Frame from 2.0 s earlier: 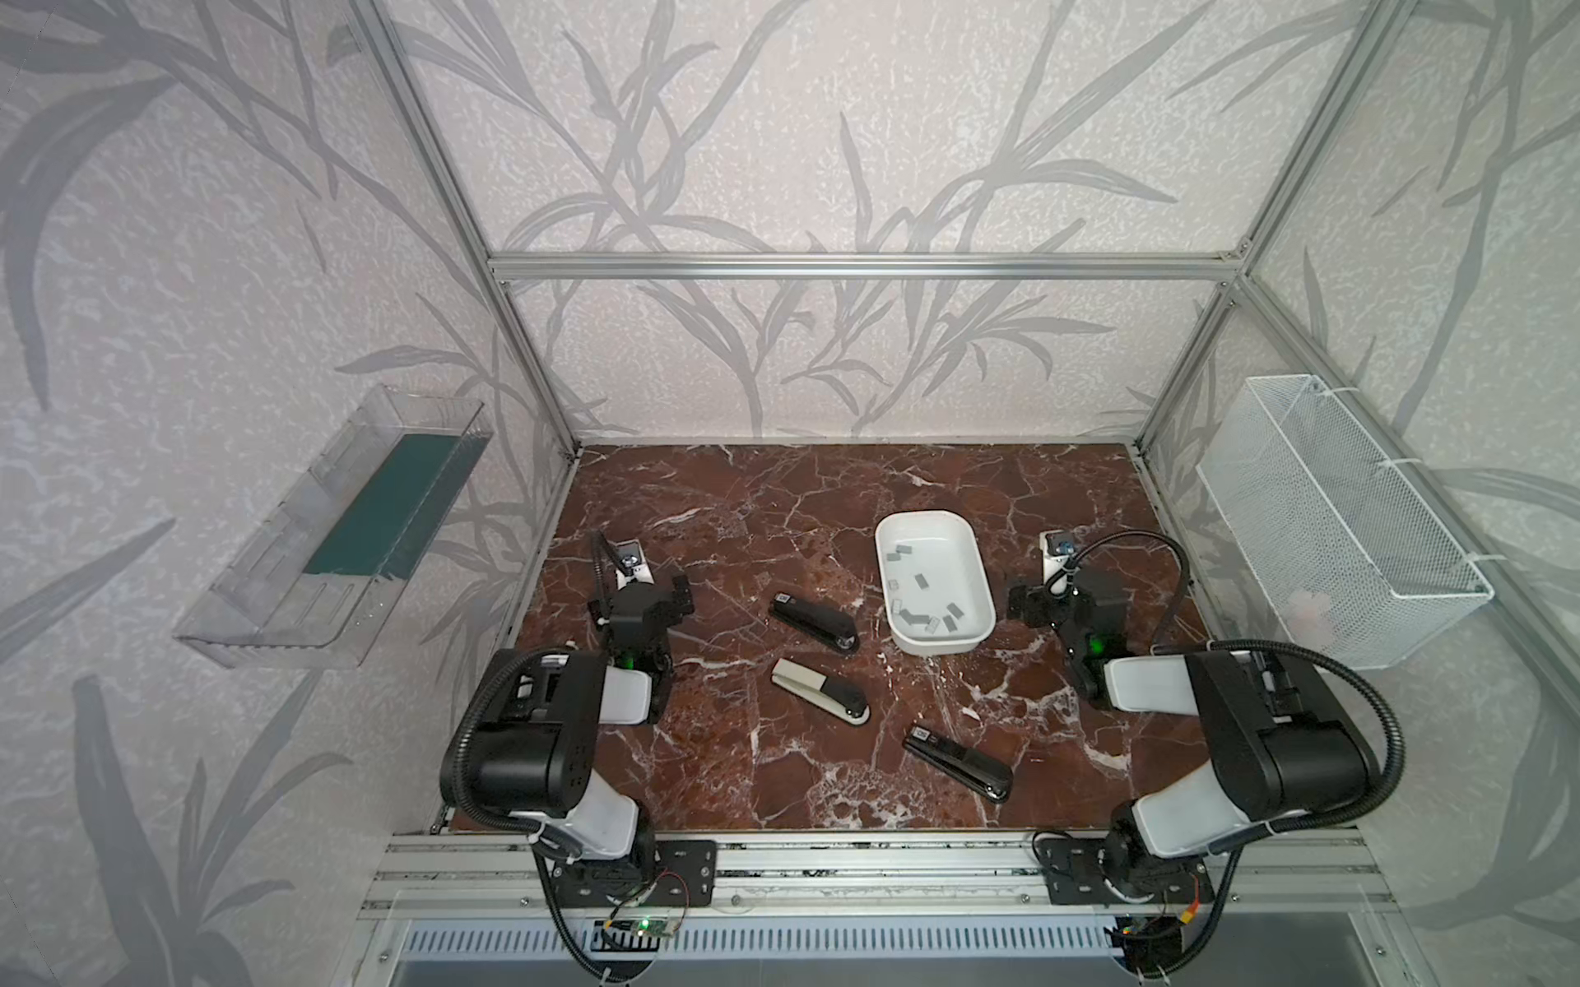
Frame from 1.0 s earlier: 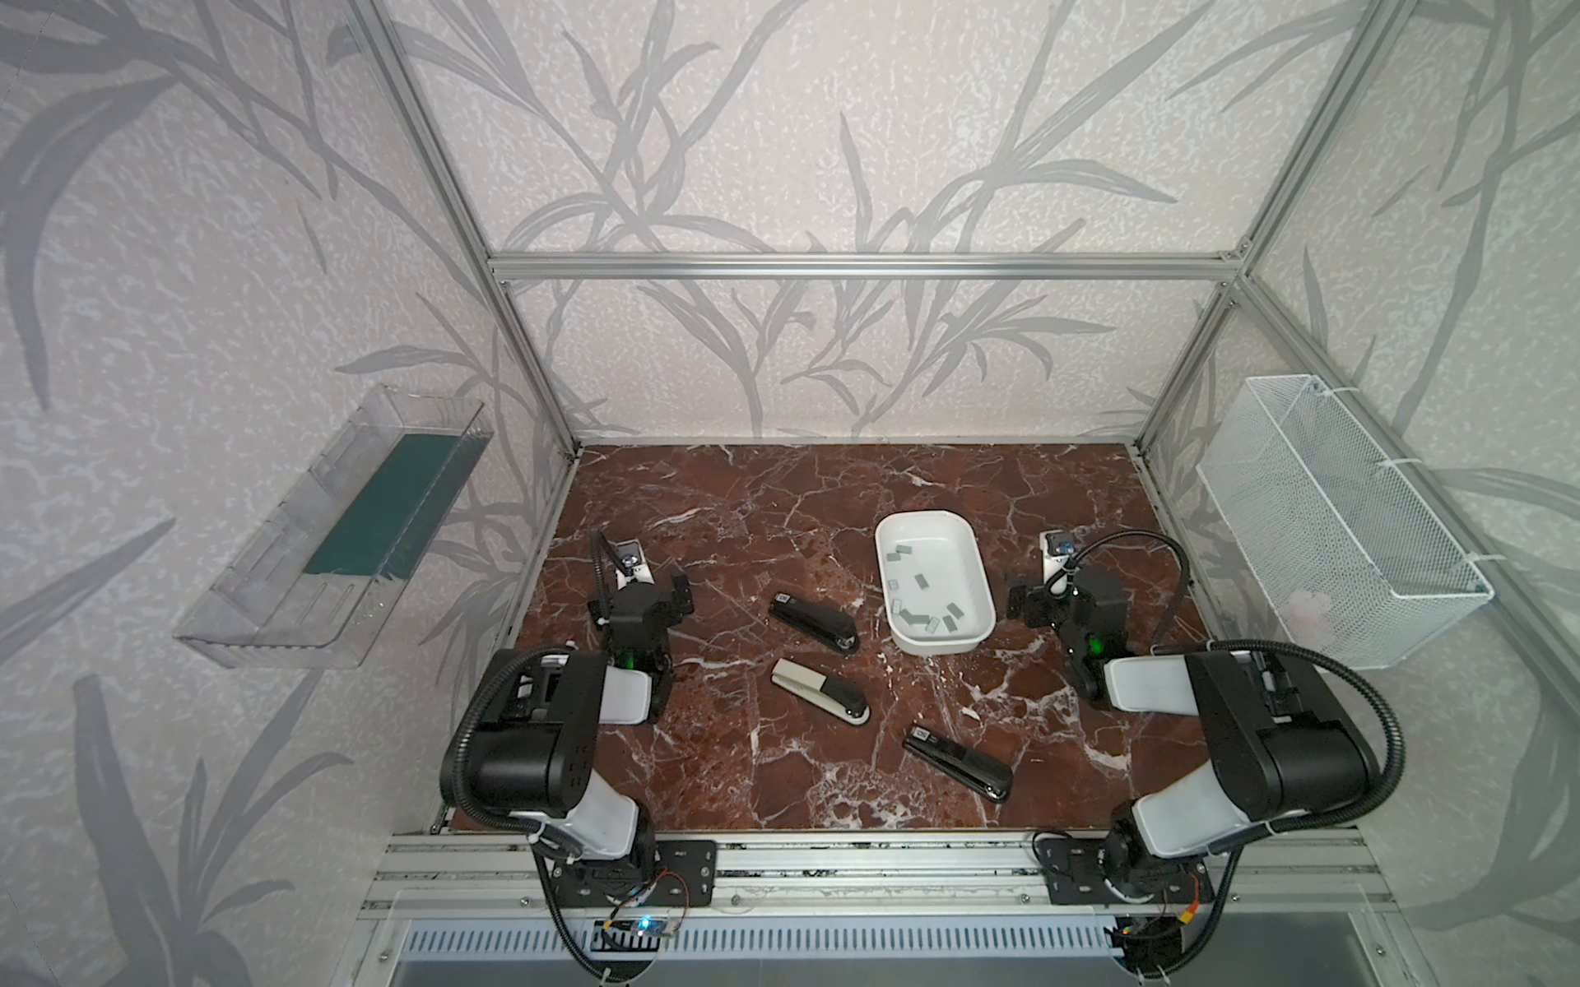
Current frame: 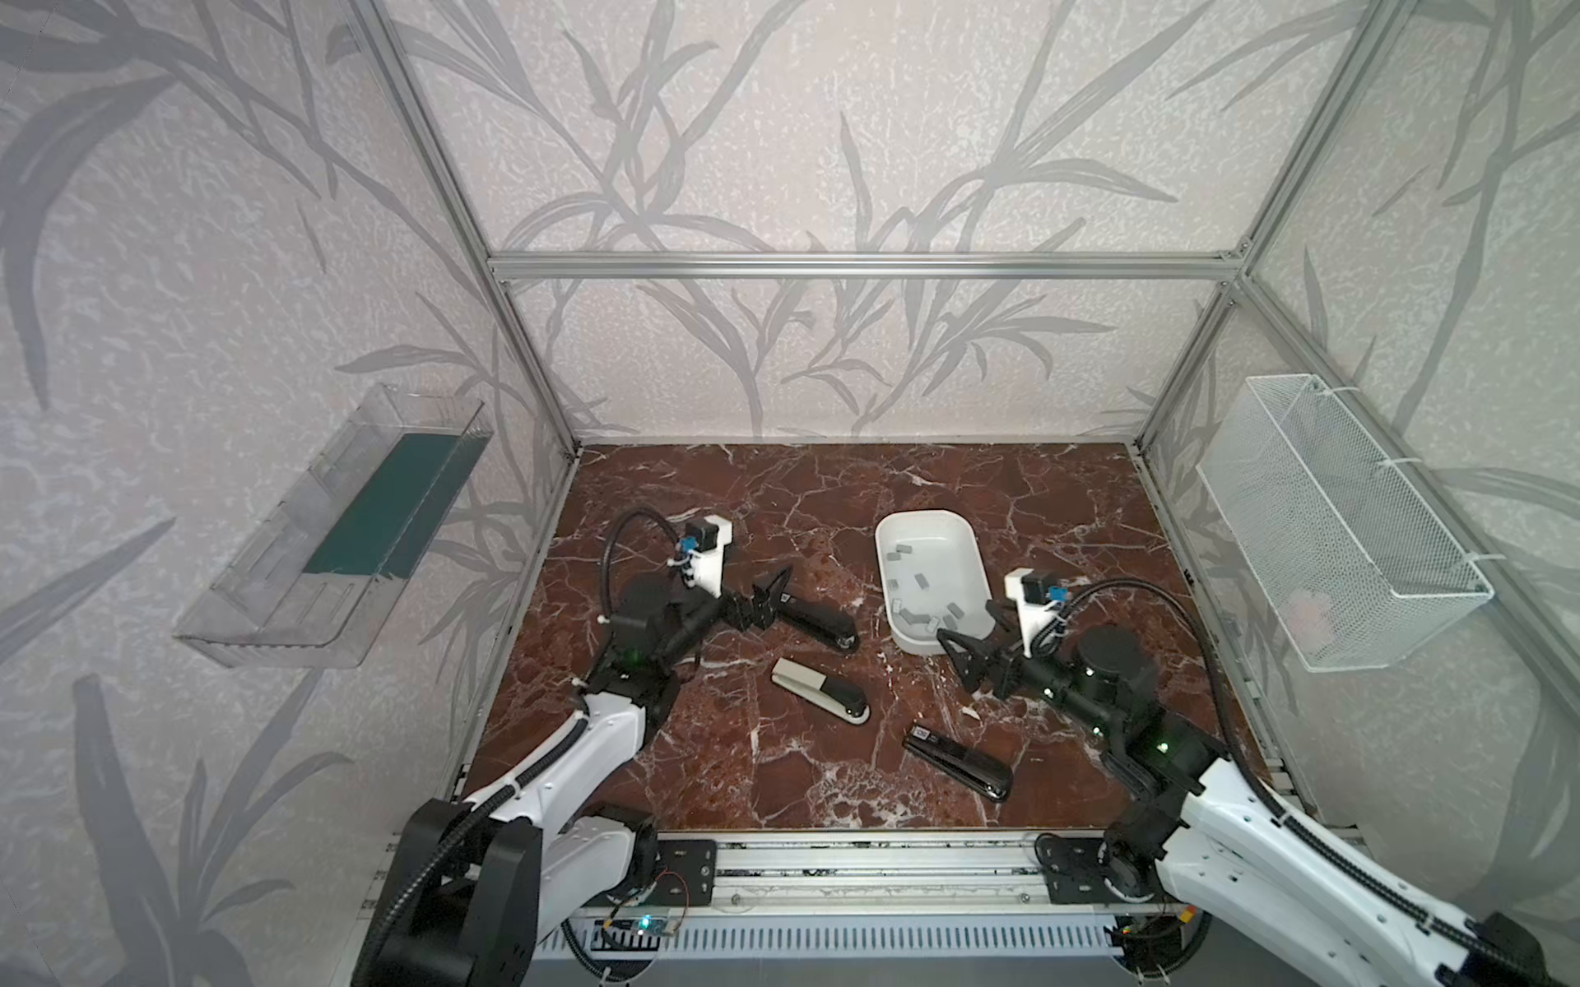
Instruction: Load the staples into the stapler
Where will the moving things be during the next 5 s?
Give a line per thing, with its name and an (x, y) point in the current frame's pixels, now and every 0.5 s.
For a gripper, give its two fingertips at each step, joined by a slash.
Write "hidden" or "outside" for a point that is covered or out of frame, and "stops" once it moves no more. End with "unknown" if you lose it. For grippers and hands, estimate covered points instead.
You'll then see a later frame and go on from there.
robot's left gripper: (743, 540)/(792, 567) (788, 505)/(817, 548) (827, 584)/(831, 628) (833, 600)/(832, 642) (848, 603)/(842, 639) (856, 615)/(848, 644) (856, 623)/(852, 637) (862, 625)/(858, 638) (870, 618)/(866, 632) stops
robot's right gripper: (937, 634)/(981, 607) (873, 681)/(892, 659) (875, 657)/(895, 641) (862, 652)/(883, 630) (871, 665)/(890, 643) (872, 664)/(891, 641) (871, 662)/(890, 639) (860, 662)/(881, 634) (854, 654)/(874, 625) stops

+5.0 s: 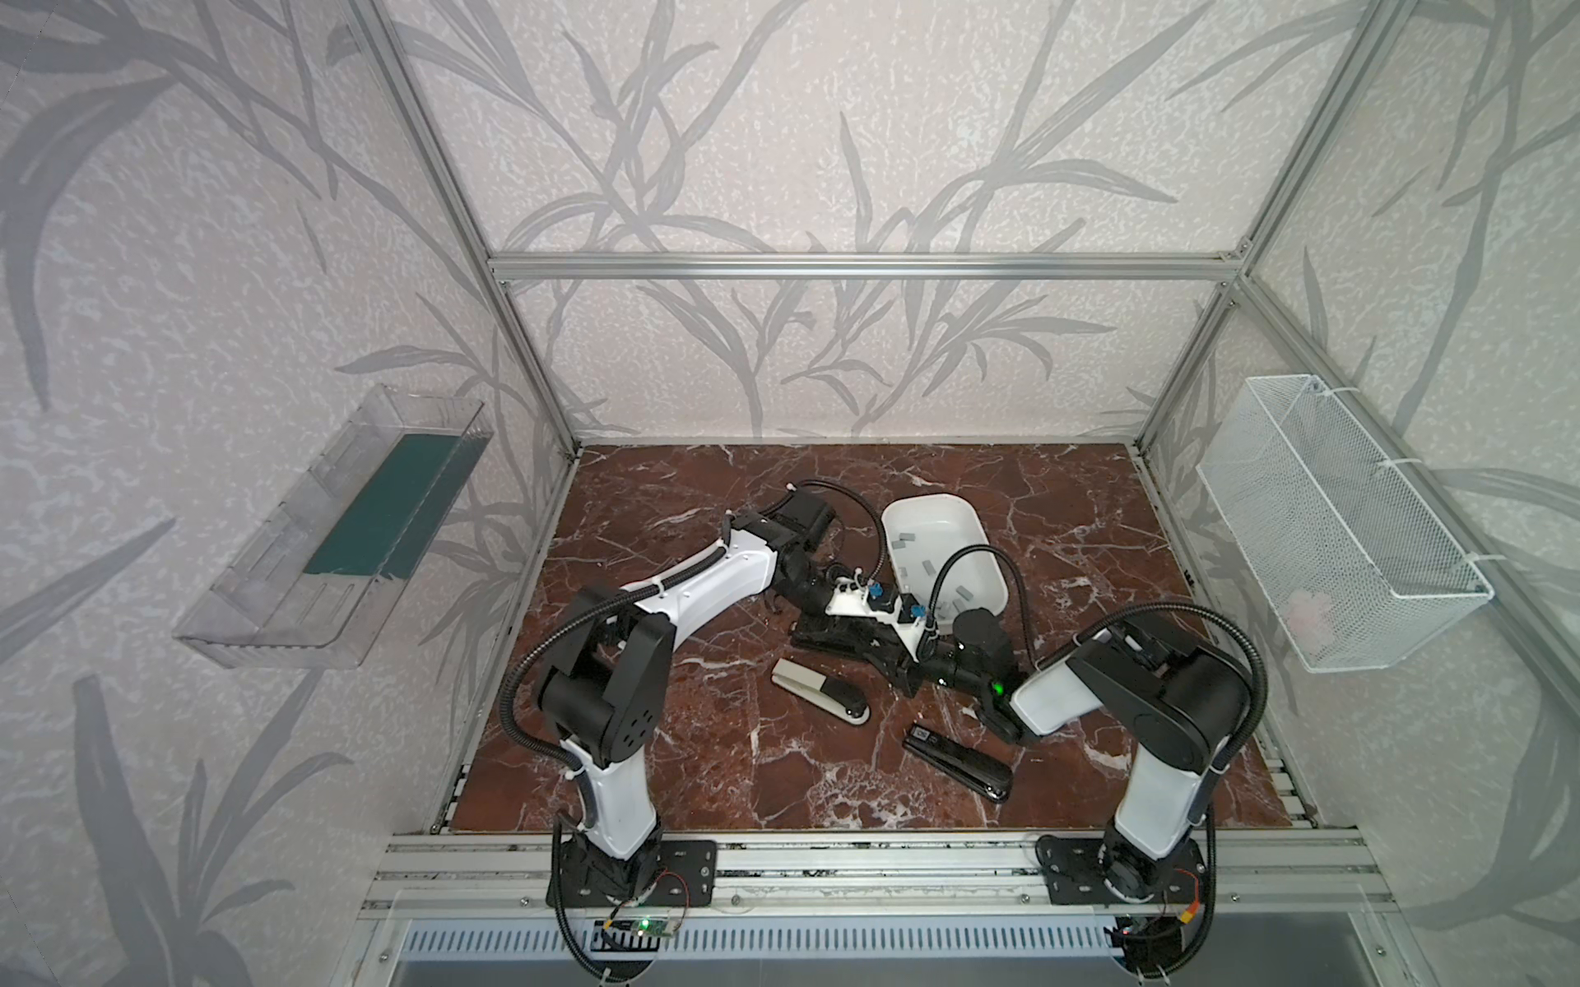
robot's left gripper: (874, 627)/(870, 641) (873, 631)/(869, 645) (866, 629)/(862, 643) (844, 609)/(841, 624) (824, 594)/(823, 608) (822, 596)/(821, 620) (867, 631)/(863, 662) (869, 617)/(870, 647) (866, 609)/(870, 635) (850, 589)/(859, 616) (836, 567)/(850, 595)

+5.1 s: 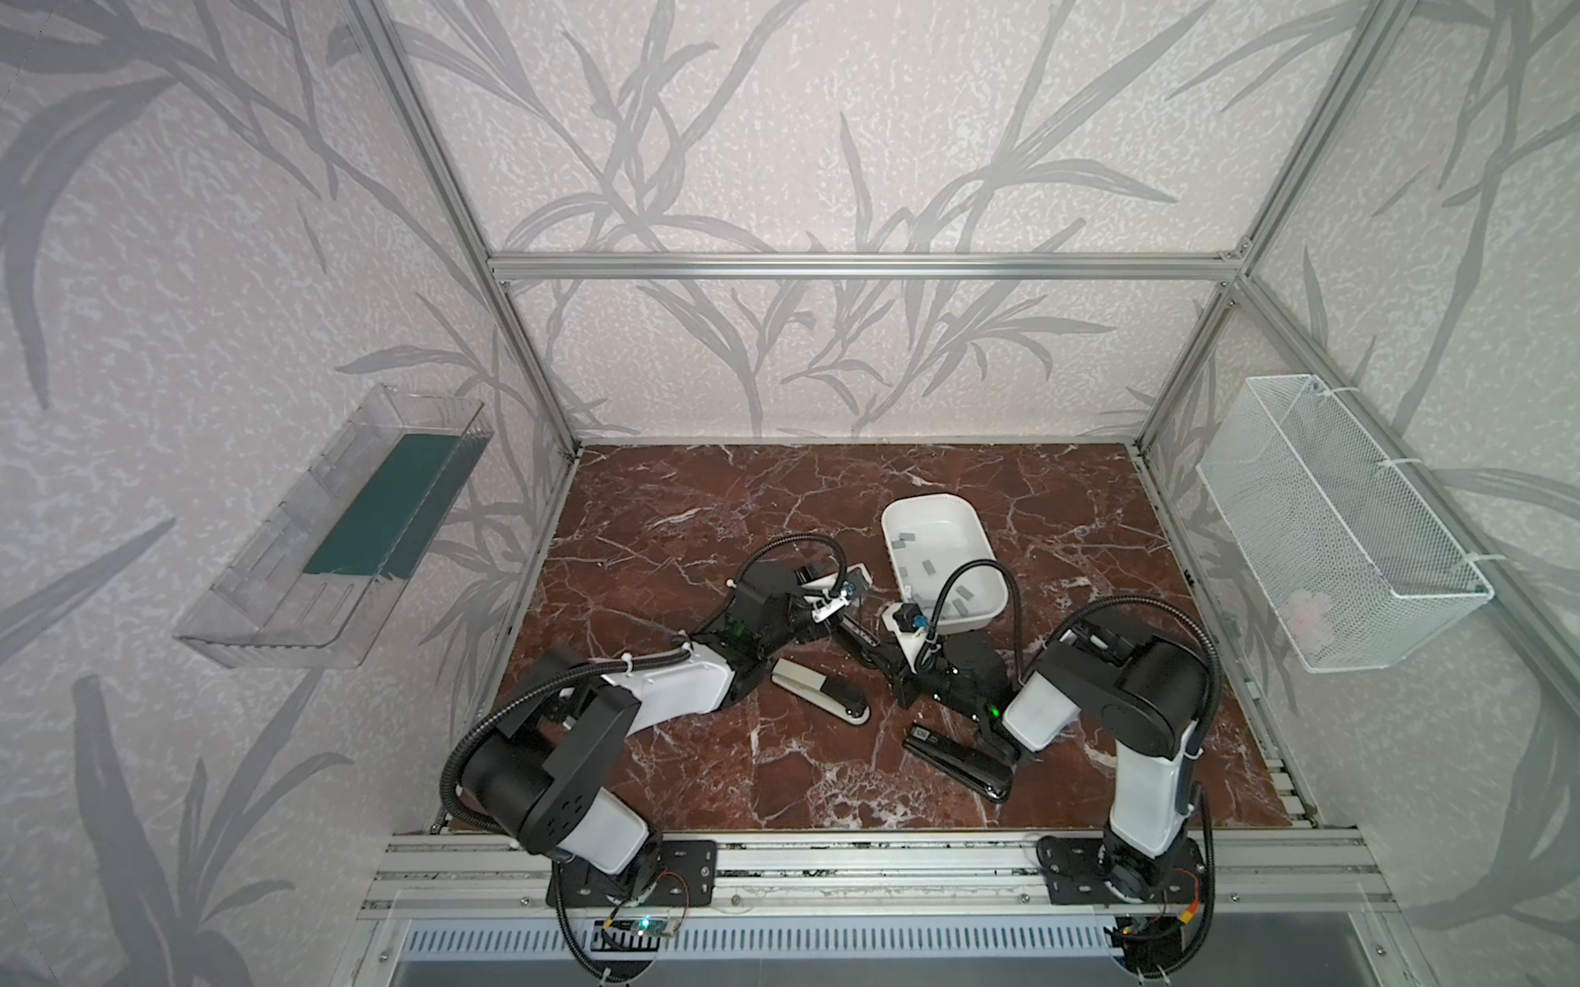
black stapler: (857, 637) (842, 629) (817, 639) (796, 636) (787, 614) (777, 606) (766, 598) stops
robot's left gripper: (831, 562)/(845, 589) (816, 520)/(836, 545) (780, 499)/(804, 520) (750, 507)/(776, 525) (743, 492)/(773, 512) (764, 508)/(792, 534) (821, 601)/(829, 640) (856, 692)/(849, 734) (861, 687)/(853, 725) (869, 685)/(859, 720) (865, 704)/(859, 718)
robot's right gripper: (864, 651)/(869, 646) (860, 658)/(865, 652) (848, 679)/(852, 672) (845, 675)/(850, 668) (831, 641)/(834, 635) (829, 635)/(835, 626) (843, 636)/(859, 617) (884, 642)/(910, 615) (906, 684)/(933, 653) (903, 688)/(930, 655) (898, 699)/(923, 664)

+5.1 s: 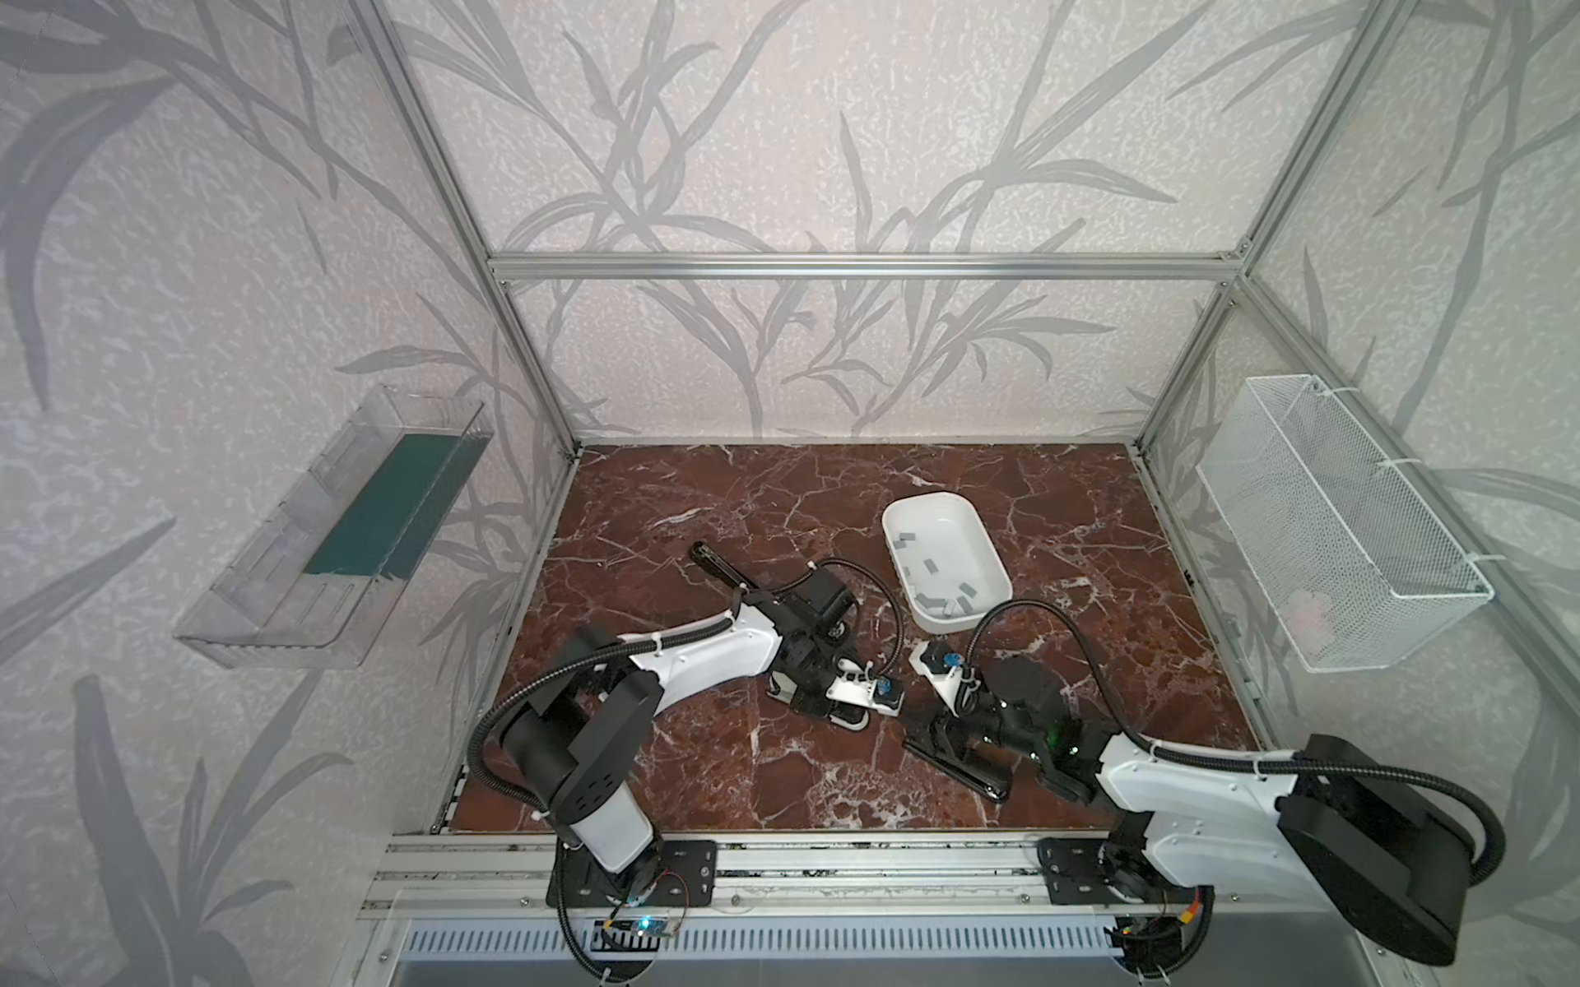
robot's left gripper: (865, 705)/(859, 720) (865, 699)/(859, 715) (862, 694)/(858, 710) (848, 688)/(844, 704) (839, 675)/(837, 692) (851, 684)/(849, 701) (856, 692)/(852, 709) (861, 694)/(857, 718) (864, 682)/(861, 716) (866, 660)/(869, 686) (827, 616)/(837, 638)
robot's right gripper: (890, 711)/(913, 673) (866, 727)/(884, 691) (847, 710)/(856, 692) (837, 708)/(847, 691) (837, 700)/(846, 682) (844, 715)/(851, 702) (836, 718)/(840, 709) (839, 726)/(843, 717) (843, 723)/(846, 715) (853, 704)/(857, 696) (850, 701)/(854, 694)

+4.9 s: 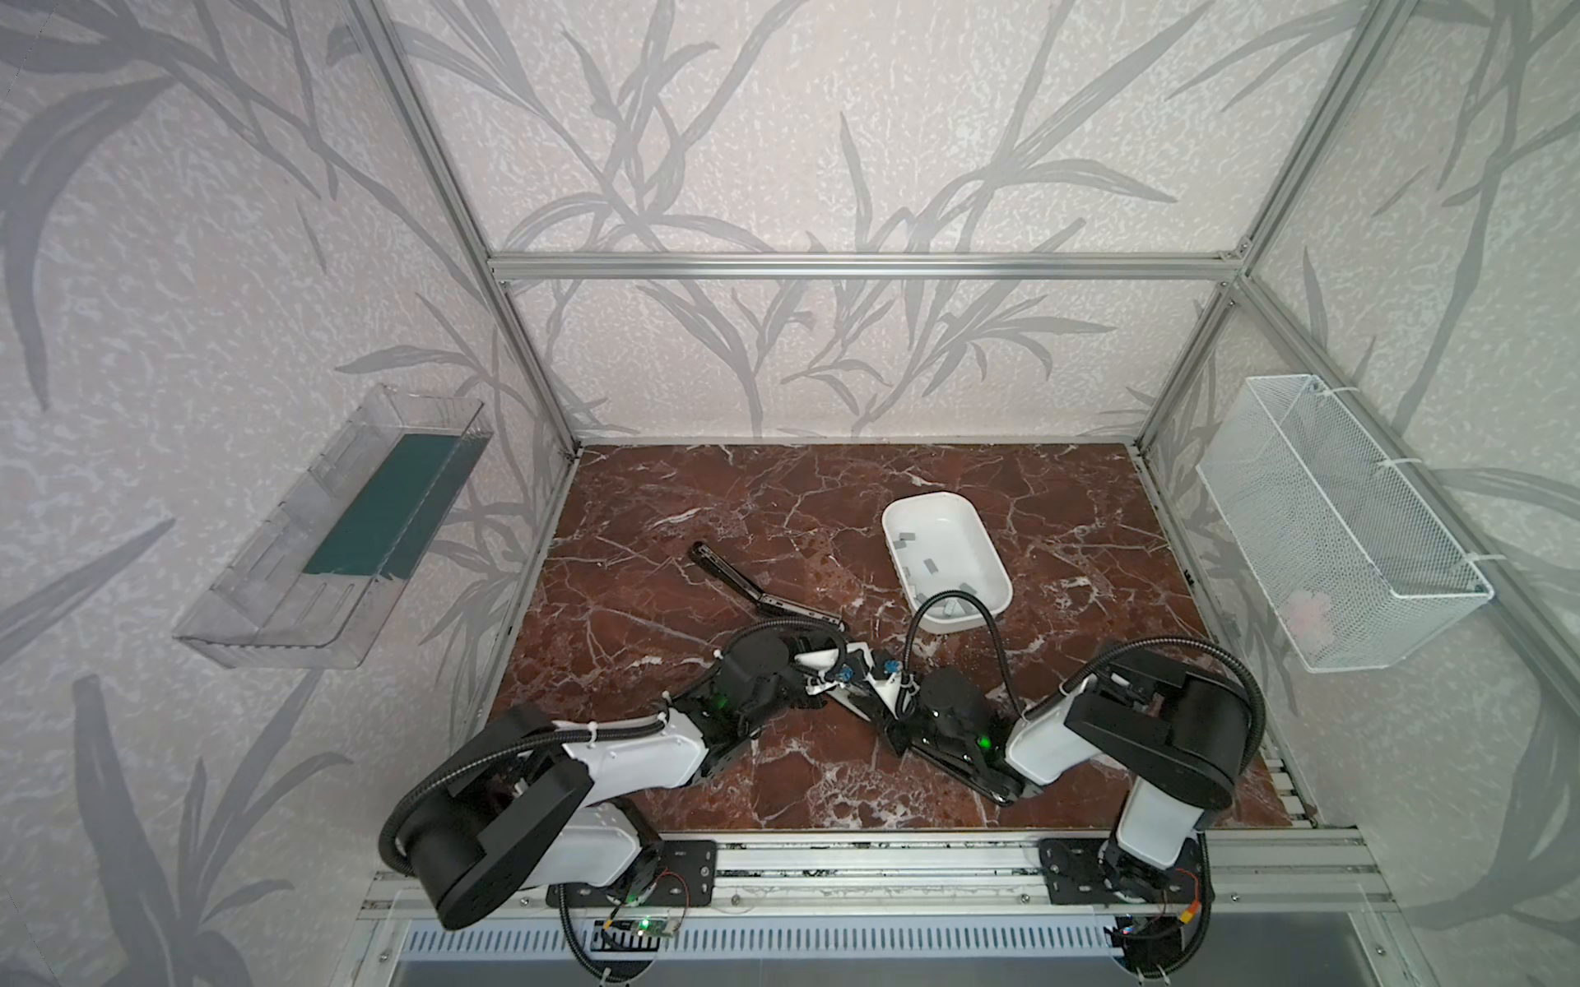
beige and black stapler: (839, 693) (838, 679) (830, 674) (819, 671) (803, 668) (779, 665) (746, 667) (745, 650) stops
robot's left gripper: (836, 625)/(844, 647) (816, 594)/(829, 615) (809, 587)/(822, 606) (774, 587)/(793, 608) (720, 582)/(763, 618) (703, 585)/(749, 619) (692, 574)/(752, 607) (773, 603)/(807, 653) (927, 720)/(915, 782) (1000, 743)/(983, 797) (992, 769)/(988, 781)
robot's right gripper: (850, 701)/(855, 694) (849, 694)/(854, 687) (850, 692)/(855, 686) (843, 698)/(848, 691) (850, 708)/(854, 701) (846, 708)/(850, 701) (780, 679)/(783, 671) (821, 668)/(838, 639) (961, 627)/(1002, 619) (1018, 627)/(1067, 635) (1017, 629)/(1065, 637)

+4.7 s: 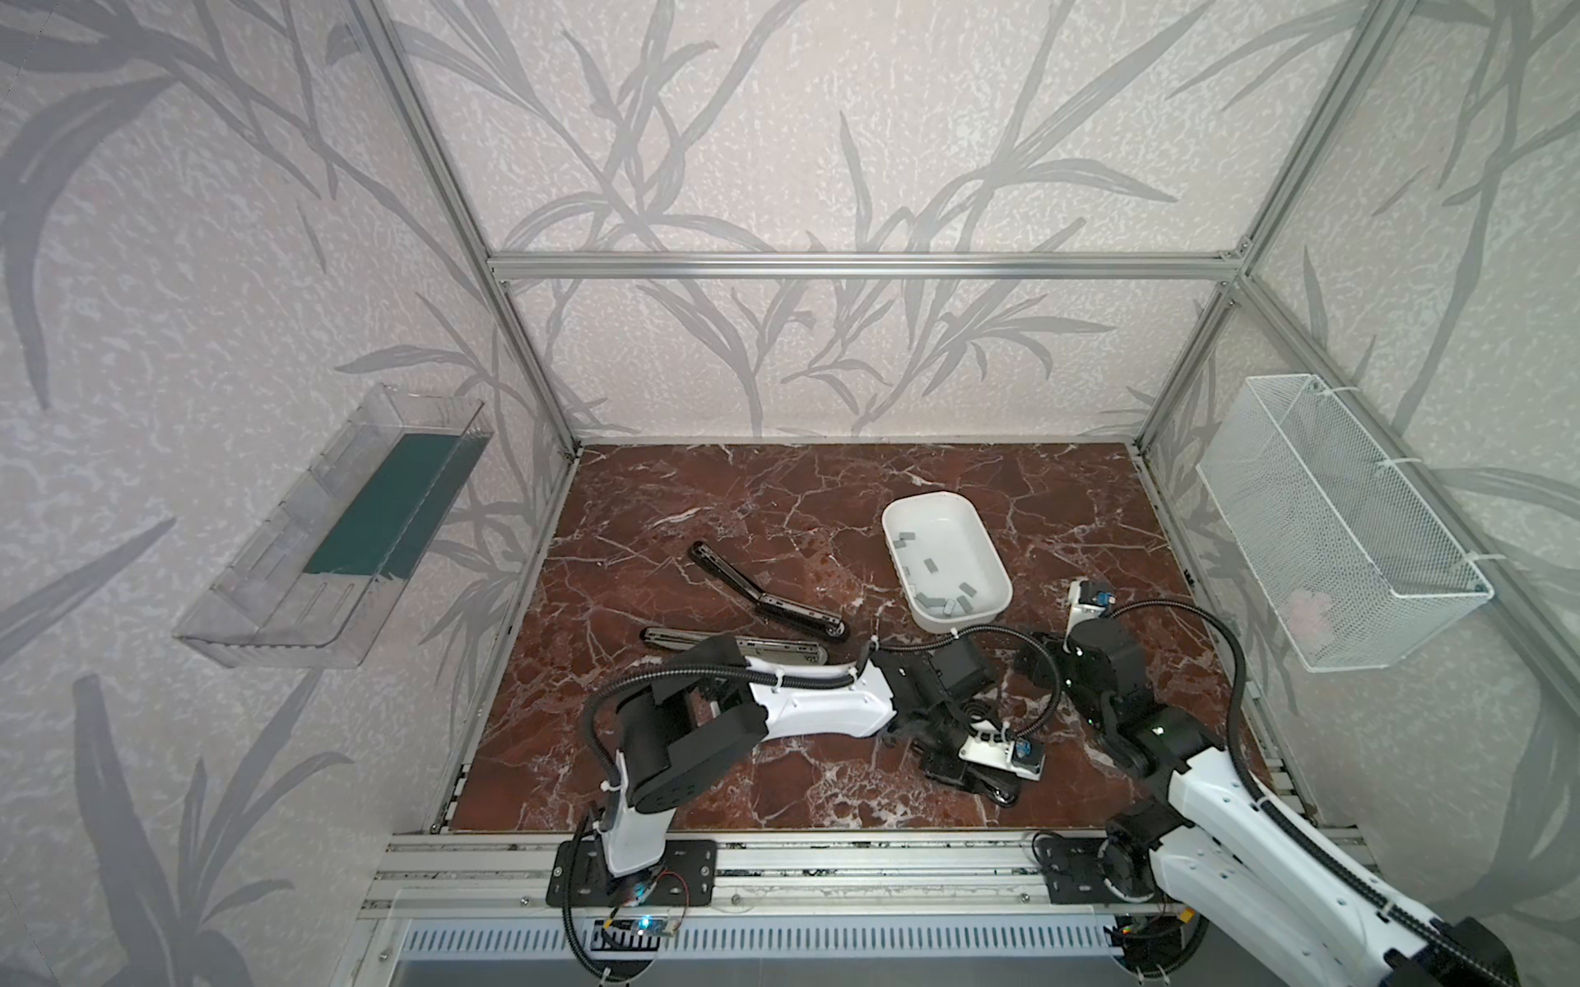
black stapler: (968, 770) (941, 758) (866, 722) (843, 712) stops
robot's left gripper: (1002, 752)/(988, 795) (961, 752)/(957, 766) (864, 699)/(862, 713) (868, 703)/(865, 718) (871, 703)/(867, 718) (867, 705)/(863, 720) (872, 708)/(868, 728) (903, 710)/(895, 737) (902, 711)/(894, 736) (894, 700)/(885, 730) (895, 699)/(885, 732)
robot's right gripper: (1019, 628)/(1068, 637) (999, 631)/(1042, 634) (922, 708)/(938, 686) (893, 739)/(901, 717) (875, 729)/(883, 708) (875, 728)/(878, 718) stops

